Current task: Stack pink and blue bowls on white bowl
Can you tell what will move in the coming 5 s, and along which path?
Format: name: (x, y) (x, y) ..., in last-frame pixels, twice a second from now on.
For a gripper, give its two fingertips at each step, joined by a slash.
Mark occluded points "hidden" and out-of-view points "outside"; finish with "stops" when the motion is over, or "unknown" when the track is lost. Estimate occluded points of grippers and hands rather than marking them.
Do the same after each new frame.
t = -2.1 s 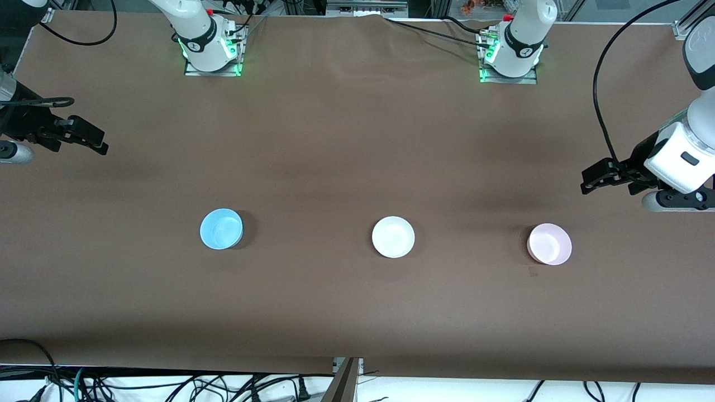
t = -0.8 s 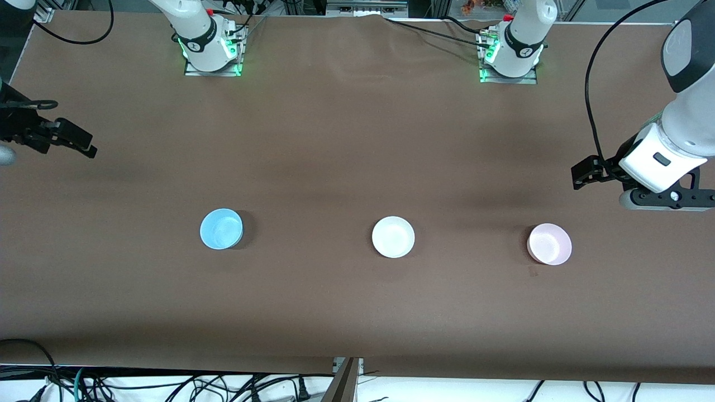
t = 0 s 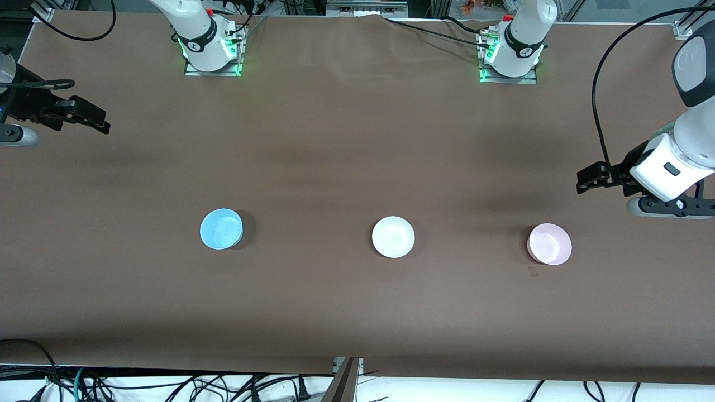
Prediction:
robot's left gripper: (579, 189)/(622, 191) (584, 193)/(627, 195) (580, 199)/(621, 200) (566, 216)/(605, 218) (544, 232)/(580, 234) (528, 236)/(560, 238) (523, 241)/(555, 243) (519, 245)/(550, 247) (516, 245)/(547, 248) (515, 246)/(544, 248) (518, 247)/(540, 249)

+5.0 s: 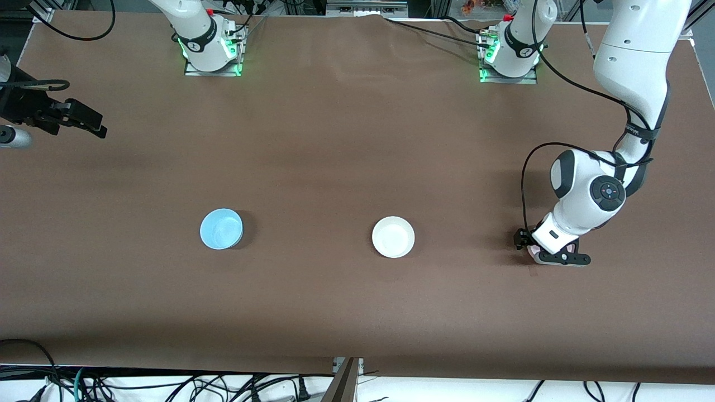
pink bowl: (550, 243) (550, 243) (551, 246) (552, 249) (552, 252) (552, 258) (541, 255) (509, 242) (477, 228) (443, 211) (426, 207)
robot's left gripper: (518, 247)/(540, 249) (520, 247)/(538, 248) (523, 247)/(535, 248) (531, 249)/(532, 249) (532, 250)/(533, 250) (532, 257)/(533, 257) (525, 257)/(526, 257) (493, 246)/(494, 245) (451, 228)/(452, 227) (424, 218)/(425, 217) (406, 218)/(407, 218)

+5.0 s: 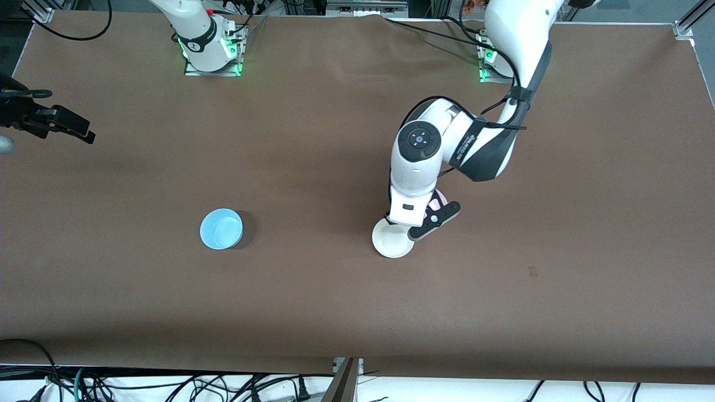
pink bowl: (425, 207) (408, 219) (399, 226) (400, 230) (399, 232) (397, 234) stops
robot's left gripper: (405, 219)/(406, 219) (390, 232)/(391, 232) (386, 239)/(386, 238) (387, 243)/(387, 242) (385, 245)/(386, 245) (384, 245)/(384, 245) (382, 246)/(385, 243) (381, 248)/(387, 243) (385, 246)/(385, 245) (381, 249)/(381, 248) (378, 250)/(378, 249)

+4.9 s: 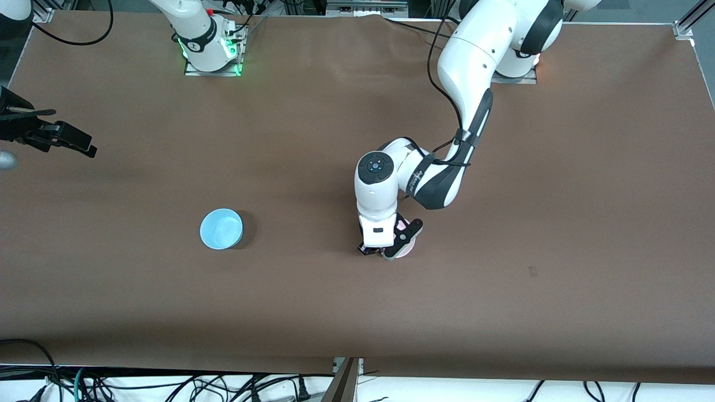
blue bowl: (221, 229) (221, 229) (221, 229) (221, 229) (221, 229) (221, 229) (221, 229) (220, 230) (219, 232) (241, 231) (281, 228)
robot's left gripper: (378, 250)/(378, 250) (378, 251)/(379, 251) (394, 249)/(394, 248) (428, 236)/(428, 236) (490, 231)/(490, 231) (545, 228)/(546, 228) (586, 214)/(587, 214) (597, 188)/(597, 188) (613, 164)/(613, 164) (610, 151)/(621, 152) (600, 144)/(642, 148)
robot's right gripper: (51, 148)/(93, 153) (51, 148)/(93, 153) (53, 149)/(95, 154) (89, 170)/(127, 175) (139, 211)/(172, 213) (172, 229)/(200, 230) (182, 232)/(205, 234) (191, 232)/(207, 233) (195, 231)/(205, 232) (202, 232)/(203, 232) (241, 234)/(241, 234)

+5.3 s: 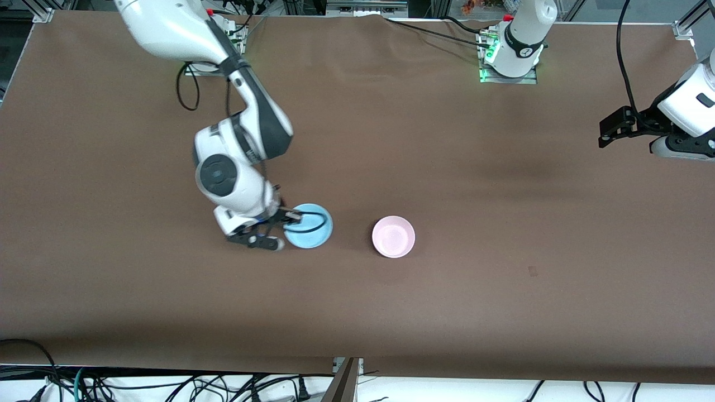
blue bowl: (307, 226) (366, 228) (389, 236) stops
robot's right gripper: (287, 222)/(287, 222) (345, 219)/(346, 220) (373, 225)/(373, 226) (379, 222)/(380, 223) (379, 223)/(379, 223) (377, 223)/(378, 223) (376, 222)/(377, 223) (369, 218)/(381, 228) (320, 223)/(346, 242) (203, 214)/(235, 233) (108, 172)/(145, 183)

